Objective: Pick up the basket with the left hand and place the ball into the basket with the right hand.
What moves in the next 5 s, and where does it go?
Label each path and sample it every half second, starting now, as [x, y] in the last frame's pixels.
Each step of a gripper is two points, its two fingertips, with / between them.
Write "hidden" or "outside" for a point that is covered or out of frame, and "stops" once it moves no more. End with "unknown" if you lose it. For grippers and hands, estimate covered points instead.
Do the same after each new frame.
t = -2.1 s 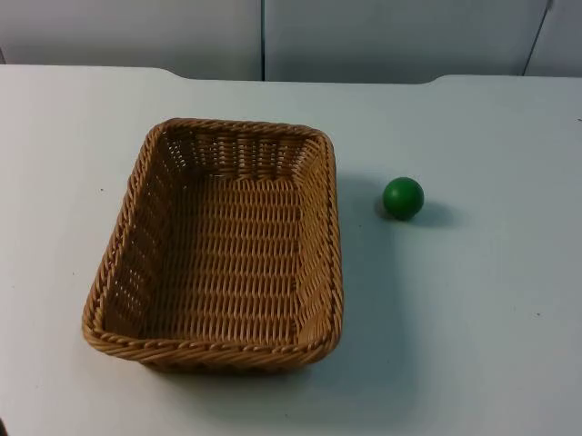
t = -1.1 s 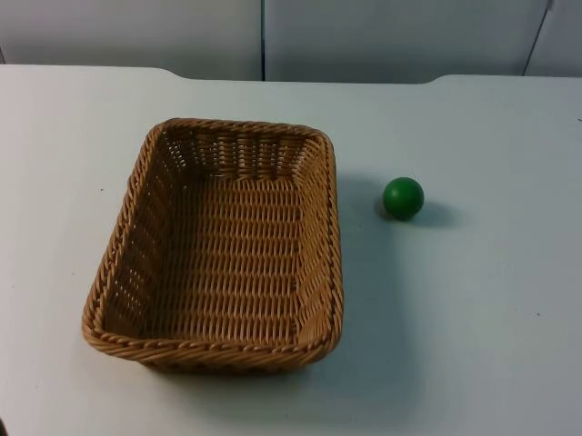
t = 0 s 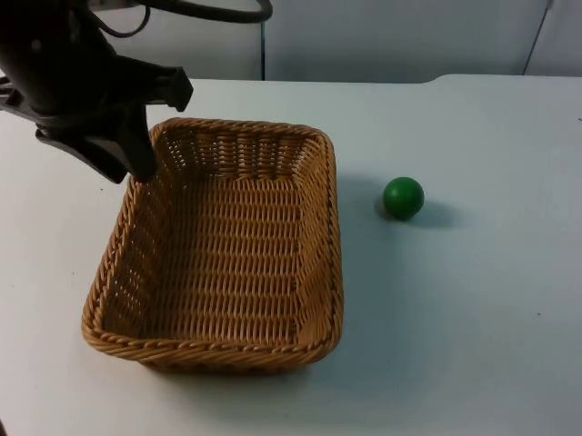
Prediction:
brown wicker basket: [219, 245] [219, 245] [219, 245] [205, 210] [190, 176] [185, 157] stops
robot's left gripper: [125, 174]/[152, 175] [110, 190]/[164, 194] [131, 254]/[162, 255] [143, 202]/[154, 199] [108, 163]/[120, 158] stops
robot's right gripper: outside outside outside outside outside outside outside outside outside outside [467, 199]/[530, 181]

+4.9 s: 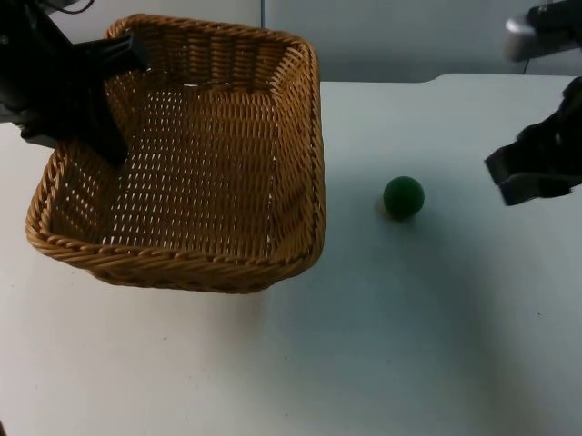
brown wicker basket: [185, 157] [185, 152] [184, 119] [182, 103] [186, 109] [193, 122] [196, 130] [199, 139] [203, 138] [209, 131] [223, 130]
green ball: [403, 198] [403, 198] [403, 198] [403, 198] [403, 198] [403, 198] hidden hidden hidden [266, 50] hidden
robot's left gripper: [109, 160]/[121, 156] [109, 154]/[120, 150] [105, 130]/[117, 126] [102, 114]/[113, 110] [105, 116]/[116, 112] [114, 133]/[125, 128] [118, 140]/[129, 136] [120, 148]/[131, 143] [121, 152]/[132, 147] [123, 140]/[134, 135] [163, 147]/[173, 141]
robot's right gripper: [494, 196]/[539, 182] [417, 188]/[487, 171] [388, 203]/[453, 182] [371, 211]/[433, 190] [369, 206]/[431, 186] [365, 221]/[427, 200] [359, 212]/[419, 192] [374, 206]/[404, 196] [420, 18]/[454, 8] [274, 42]/[300, 22] [242, 135]/[260, 109]

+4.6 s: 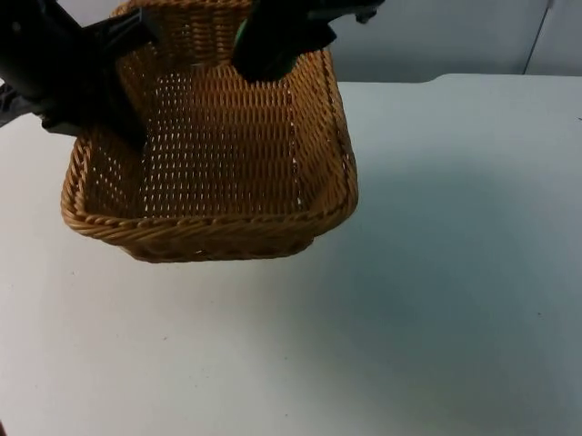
brown wicker basket: [210, 130] [226, 130] [239, 130] [241, 129] [222, 187] [220, 237] stops
green ball: [266, 50] hidden hidden [200, 102] [185, 154] [189, 209] [254, 216] [277, 216] [290, 215] stops
robot's left gripper: [129, 143]/[140, 138] [165, 146]/[175, 140] [167, 149]/[177, 143] [169, 148]/[179, 142] [152, 194]/[162, 190] [148, 246]/[175, 235] [115, 198]/[169, 186] [62, 65]/[62, 65] outside stops
robot's right gripper: [251, 57]/[276, 35] [239, 138]/[257, 112] [234, 109]/[280, 68] outside outside stops

